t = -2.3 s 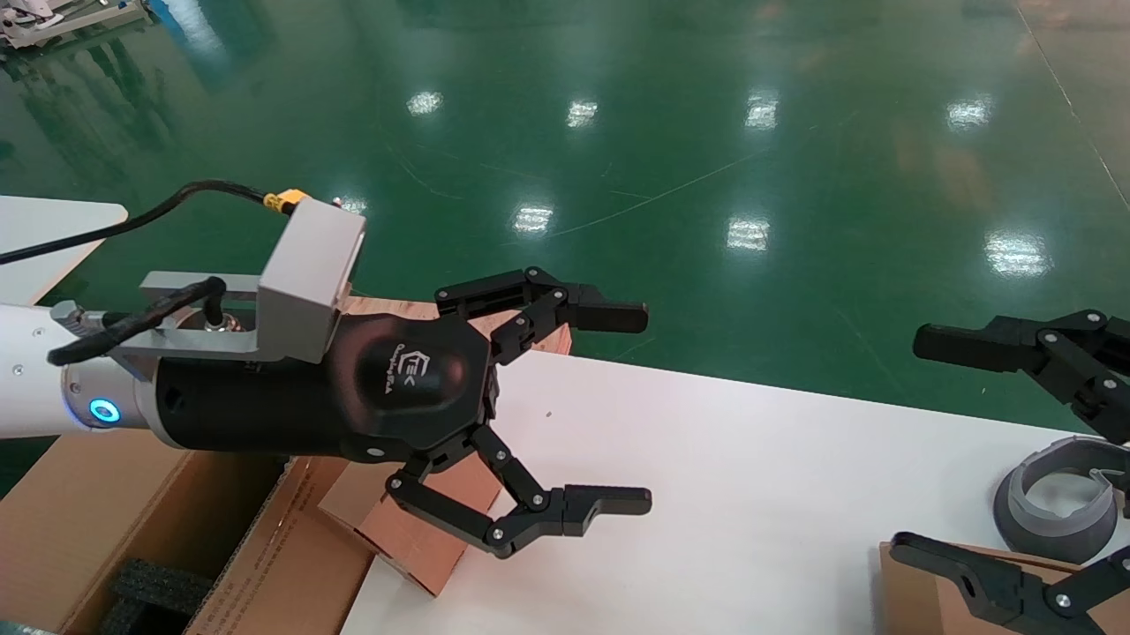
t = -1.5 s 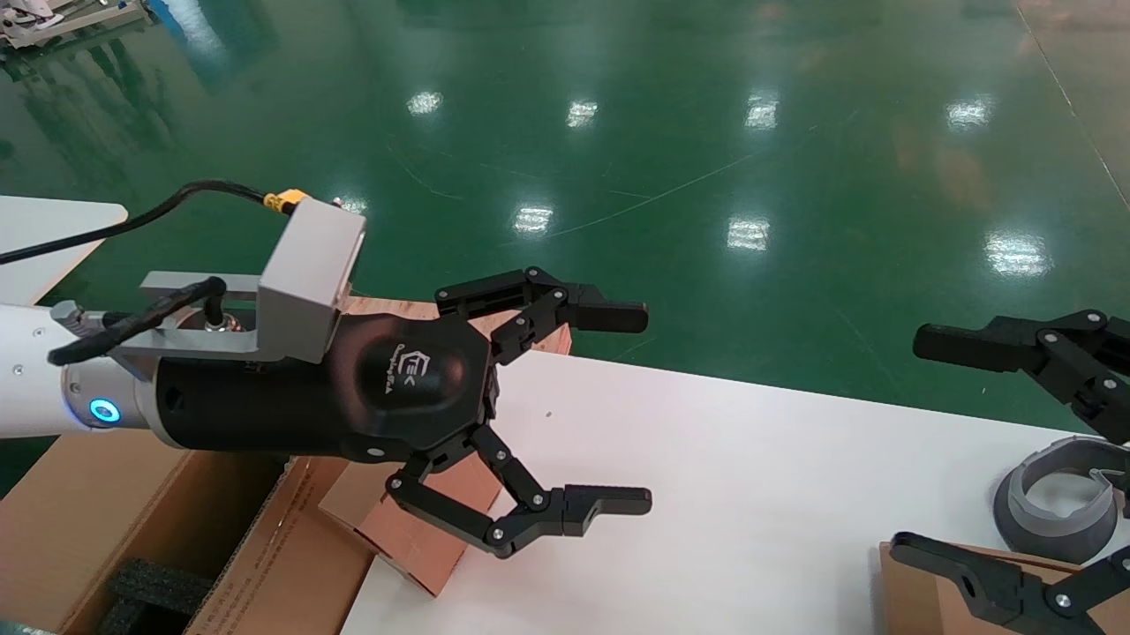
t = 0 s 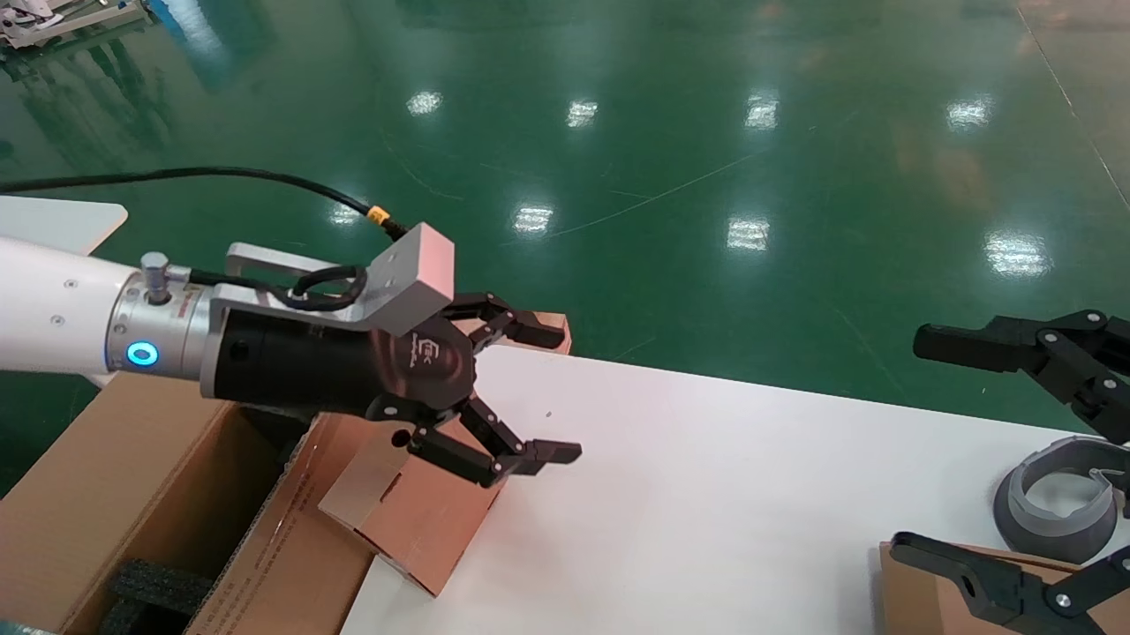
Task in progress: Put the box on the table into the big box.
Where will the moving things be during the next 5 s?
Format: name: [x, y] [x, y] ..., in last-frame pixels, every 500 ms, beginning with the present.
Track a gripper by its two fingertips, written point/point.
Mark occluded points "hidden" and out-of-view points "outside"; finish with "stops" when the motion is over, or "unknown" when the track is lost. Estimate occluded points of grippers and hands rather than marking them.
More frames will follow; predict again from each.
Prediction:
robot's left gripper: [582, 462]/[576, 364] [527, 375]/[512, 297] [516, 352]/[499, 278] [506, 375]/[491, 302] [479, 410]/[461, 338] [452, 437]/[429, 364] [440, 454]/[412, 381] [437, 498]/[411, 426] [445, 523]/[418, 454] stops

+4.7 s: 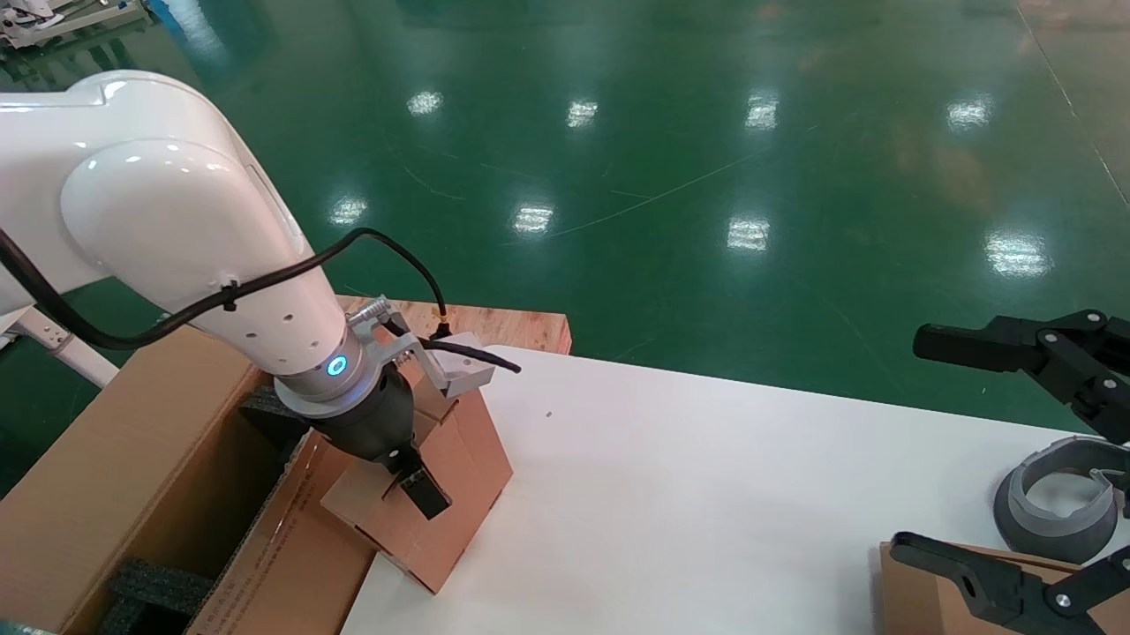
small brown cardboard box: [422, 476] [422, 476] [424, 474] [428, 459] [442, 376] [437, 236] [370, 188] [279, 213] [200, 264] [145, 348] [143, 422]
robot's left gripper: [449, 520]/[422, 453] [449, 519]/[423, 454] [448, 513]/[427, 463] [449, 497]/[435, 464] [474, 408]/[463, 388] [468, 278]/[455, 261] [396, 226]/[383, 211] [316, 244]/[302, 230] [234, 268]/[218, 255] [186, 356]/[171, 345] [186, 418]/[171, 408]
robot's right gripper: [1077, 613]/[1087, 408] [1077, 613]/[1087, 408] [1069, 604]/[1080, 412] [1043, 564]/[1054, 429] [1025, 518]/[1031, 458] [1023, 492]/[1024, 480] [1023, 491]/[1024, 481] [1024, 511]/[1029, 464] [1039, 557]/[1050, 433] [1066, 600]/[1078, 413] [1076, 612]/[1086, 408]

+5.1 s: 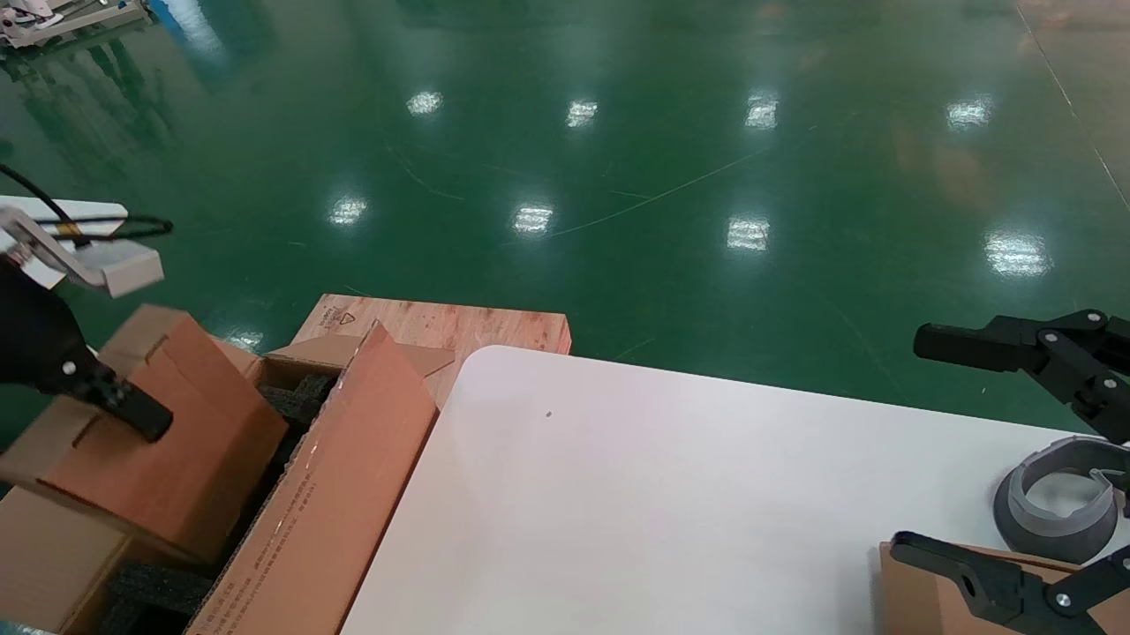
small brown cardboard box: [145, 436] [161, 460] [168, 447] [167, 441] [160, 451] [166, 444] [154, 456] [167, 457] [179, 459] [186, 467] [190, 475]
robot's left gripper: [190, 432]/[175, 422] [202, 467]/[188, 457] [204, 447]/[190, 438] [203, 450]/[190, 442] [194, 458]/[180, 449] [196, 448]/[183, 438] [190, 459]/[176, 450] [201, 458]/[187, 449] [207, 460]/[194, 451] [222, 479]/[209, 470] [225, 485]/[212, 476]

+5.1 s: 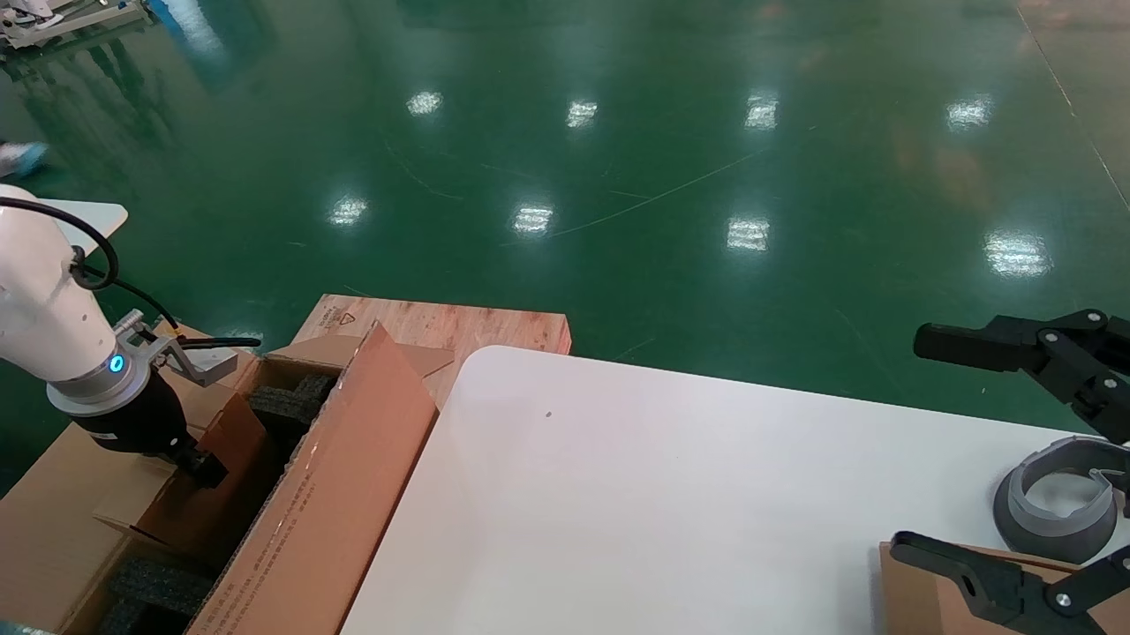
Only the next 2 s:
robot's left gripper: [225, 486]/[212, 477] [225, 487]/[210, 477] [230, 491]/[204, 472] [236, 493]/[196, 465] [246, 469]/[198, 438]

